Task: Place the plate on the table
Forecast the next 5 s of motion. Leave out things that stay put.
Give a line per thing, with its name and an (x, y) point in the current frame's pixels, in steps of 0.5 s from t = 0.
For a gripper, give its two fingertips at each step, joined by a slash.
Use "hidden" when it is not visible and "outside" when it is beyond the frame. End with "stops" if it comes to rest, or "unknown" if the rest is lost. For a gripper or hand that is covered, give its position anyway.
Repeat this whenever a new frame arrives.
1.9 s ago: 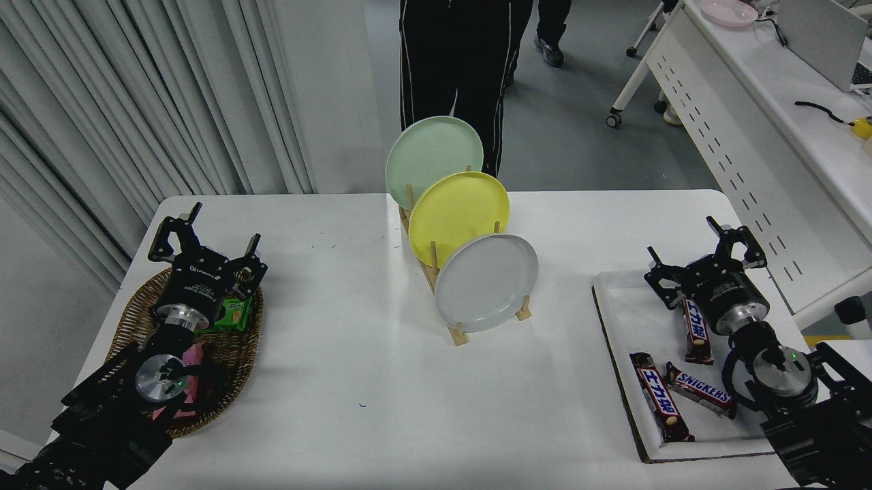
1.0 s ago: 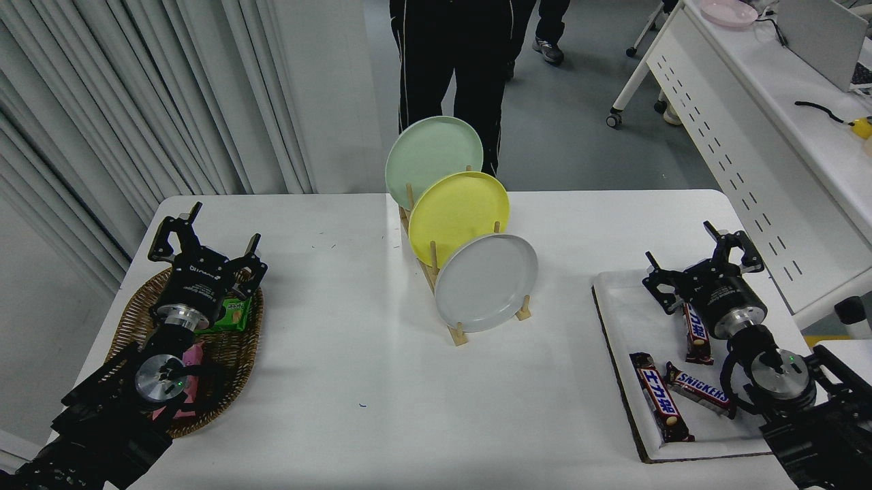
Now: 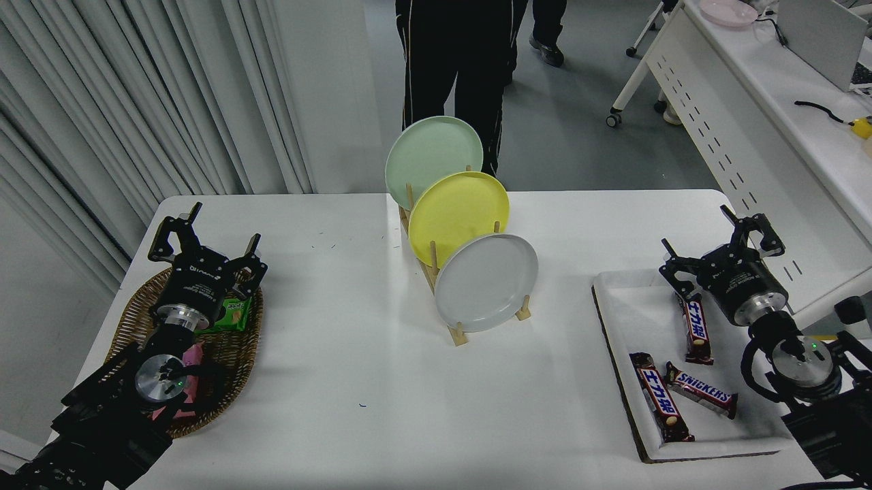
robot's right gripper: (724, 208)/(670, 239) (685, 204)/(646, 248) (649, 226)/(636, 281) (620, 218)/(613, 276) (572, 215)/(572, 275) (538, 200)/(540, 258) (514, 191)/(513, 243) (496, 198)/(497, 250) (493, 208)/(494, 249) (487, 214)/(488, 242) (485, 221)/(486, 239)

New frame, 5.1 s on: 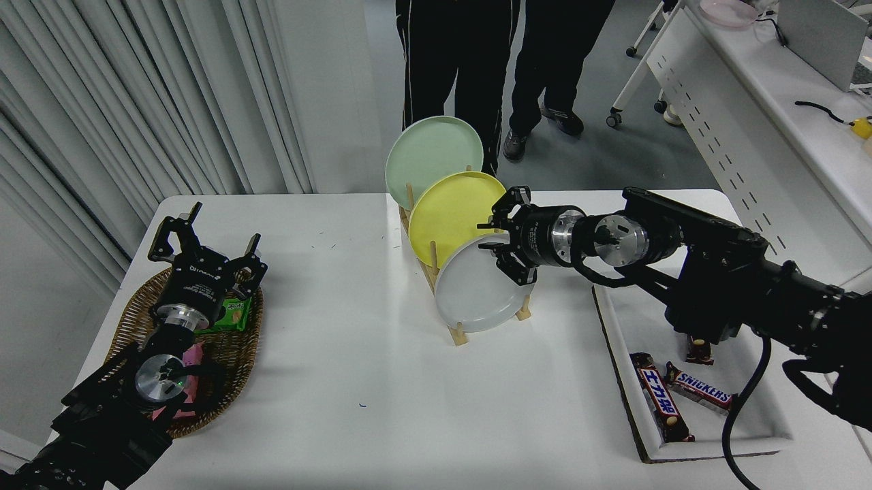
grey plate: (486, 282) (486, 282) (486, 282) (486, 282) (482, 282) (490, 275) (476, 251) (456, 194) (426, 176) (390, 228) (416, 350)
robot's right gripper: (485, 221)/(486, 239) (486, 224)/(486, 236) (488, 226)/(488, 235) (488, 227)/(488, 232) (488, 225)/(488, 225) (495, 218)/(495, 218) (491, 191)/(491, 191) (483, 124)/(483, 124) (463, 100)/(463, 100) (434, 164)/(434, 164) (453, 288)/(453, 288)

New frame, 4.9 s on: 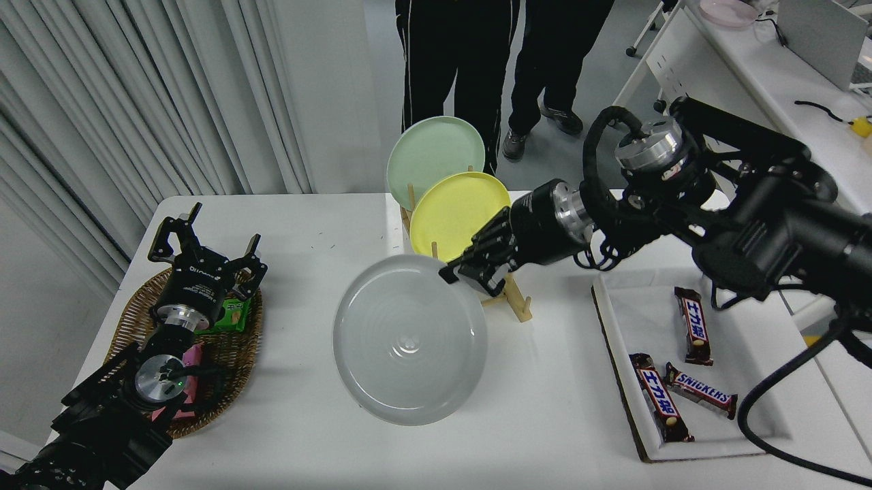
grey plate: (410, 339) (438, 393) (436, 399) (423, 403) (424, 407) (429, 410) stops
robot's right gripper: (447, 267)/(447, 267) (476, 334)/(476, 334) (479, 354)/(479, 354) (466, 363)/(466, 363) (469, 372)/(469, 372) (474, 374)/(474, 374) (475, 374)/(475, 374) (482, 369)/(466, 382) (466, 358)/(434, 390) (419, 328)/(395, 373) (436, 217)/(416, 270)

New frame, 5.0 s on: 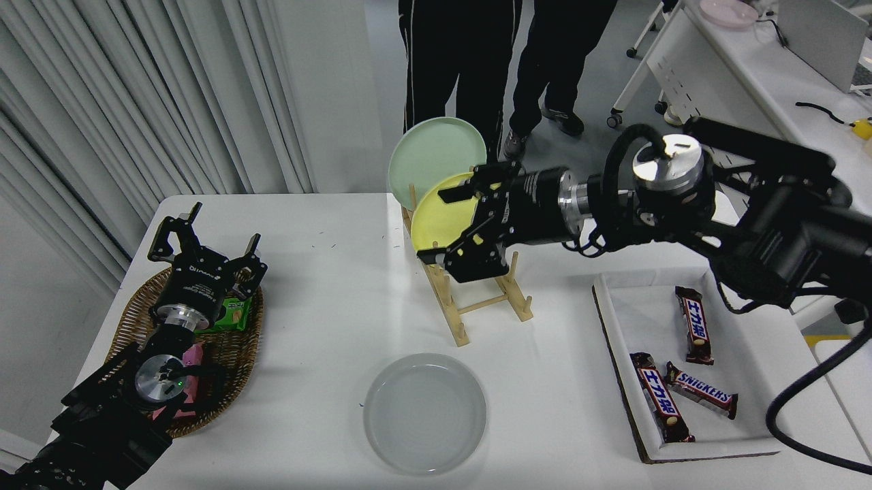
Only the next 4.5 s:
robot's right gripper: (441, 207)/(420, 261) (564, 44)/(523, 107) (688, 35)/(632, 87) (720, 96)/(661, 134) (753, 147)/(690, 172) (707, 200)/(652, 225) (676, 212)/(625, 239) (669, 223)/(618, 248) (666, 223)/(614, 249) (671, 214)/(618, 240)

